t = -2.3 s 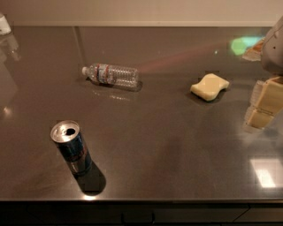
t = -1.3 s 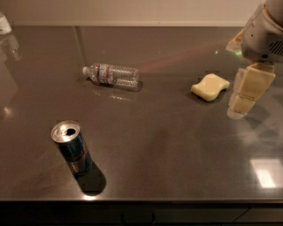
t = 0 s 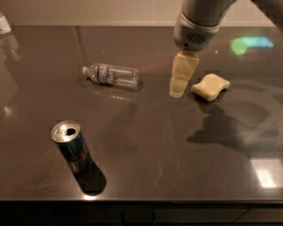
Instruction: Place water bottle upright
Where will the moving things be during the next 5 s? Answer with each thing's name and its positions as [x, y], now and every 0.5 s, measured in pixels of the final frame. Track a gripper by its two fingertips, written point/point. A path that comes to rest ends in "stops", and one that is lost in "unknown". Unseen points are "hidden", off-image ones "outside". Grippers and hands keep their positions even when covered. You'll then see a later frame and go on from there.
robot gripper with yellow fingers: [175, 95]/[179, 38] [160, 91]/[164, 37] [147, 86]/[151, 36] [134, 83]/[140, 38] [124, 84]/[130, 42] [115, 88]/[122, 47] [108, 90]/[115, 51] [103, 92]/[109, 53] [101, 92]/[107, 54] [101, 91]/[106, 57] [105, 86]/[107, 69]

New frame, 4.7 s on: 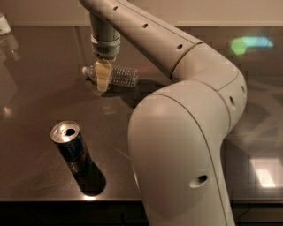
clear plastic water bottle: [112, 75] [112, 73] [113, 70] [113, 62] [110, 59] [109, 56] [113, 52] [125, 50] [133, 51] [137, 55] [138, 61]
robot gripper with yellow fingers: [102, 90]/[107, 60] [105, 85]/[107, 68] [106, 80]/[109, 64] [105, 72]/[110, 56] [102, 67]/[108, 52] [101, 64]/[108, 48] [103, 59]/[109, 43] [115, 55]/[120, 41] [123, 56]/[128, 41] [128, 60]/[132, 45] [130, 67]/[134, 52]

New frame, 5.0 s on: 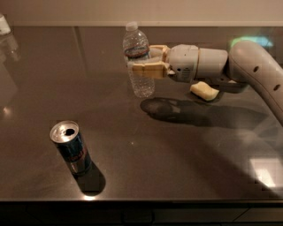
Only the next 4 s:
clear plastic water bottle: [138, 61] [140, 68] [140, 72] [141, 75] [142, 79] [143, 80] [143, 81] [109, 98] [9, 148]
robot gripper with yellow fingers: [130, 67]/[134, 52] [131, 73]/[135, 58] [131, 78]/[136, 63] [132, 81]/[137, 66] [134, 84]/[138, 69] [134, 86]/[138, 70] [135, 87]/[139, 71] [135, 94]/[141, 66] [139, 109]/[149, 57]

